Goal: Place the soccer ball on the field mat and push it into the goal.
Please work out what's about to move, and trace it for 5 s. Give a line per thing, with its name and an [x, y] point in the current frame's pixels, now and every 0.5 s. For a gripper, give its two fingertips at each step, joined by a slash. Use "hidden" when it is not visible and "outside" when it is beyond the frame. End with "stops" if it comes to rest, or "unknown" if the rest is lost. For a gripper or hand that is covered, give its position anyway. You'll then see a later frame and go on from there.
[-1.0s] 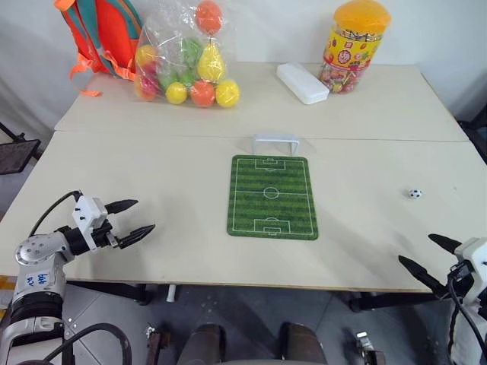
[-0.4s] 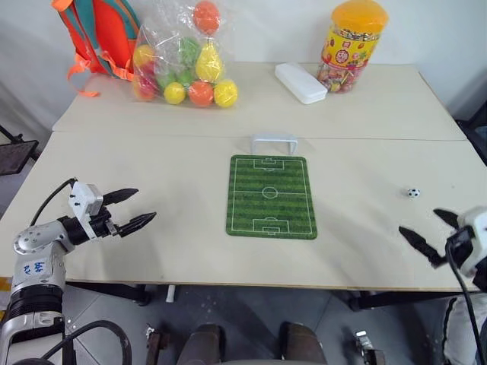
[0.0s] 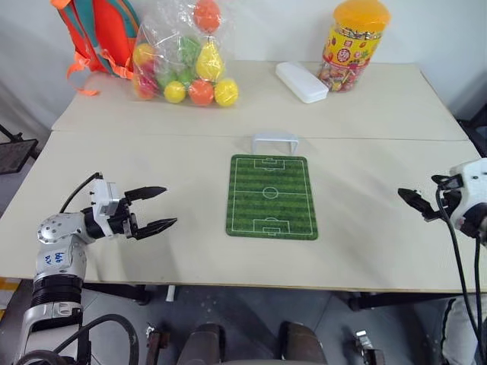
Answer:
small black-and-white soccer ball: [415, 193] [403, 186] [401, 187] [350, 199] [286, 216] [248, 224] [256, 223] stops
left gripper: [167, 189]/[178, 219] [167, 198]/[177, 230] [166, 197]/[177, 227] [164, 209]/[172, 241] [160, 223]/[166, 258] [160, 232]/[164, 269] [161, 229]/[166, 265] [161, 224]/[167, 260] [163, 217]/[168, 254] [165, 214]/[171, 249] [165, 210]/[172, 245]
right gripper: [397, 190]/[431, 177] [385, 192]/[414, 181] [385, 188]/[403, 182] [338, 203]/[348, 195] [278, 222]/[282, 211] [242, 230]/[243, 217] [250, 229]/[251, 217] [251, 229]/[253, 217] [247, 232]/[250, 206] [245, 225]/[247, 204] [252, 236]/[252, 231]

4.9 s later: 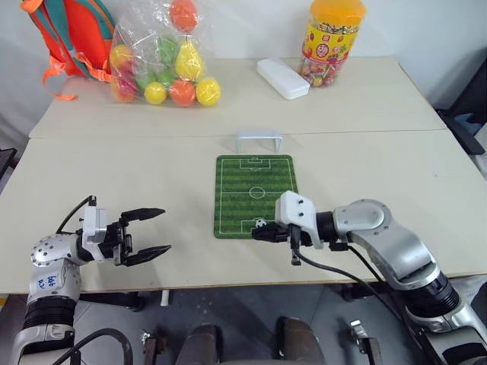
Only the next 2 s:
small black-and-white soccer ball: [260, 223] [260, 223] [262, 156] [268, 142] [271, 146]
left gripper: [166, 211]/[172, 246] [164, 210]/[170, 245] [162, 206]/[169, 242] [151, 192]/[164, 219] [126, 185]/[144, 209]
right gripper: [252, 236]/[252, 231] [250, 236]/[250, 231] [263, 173]/[263, 170] [301, 191]/[302, 186] [354, 209]/[365, 181]

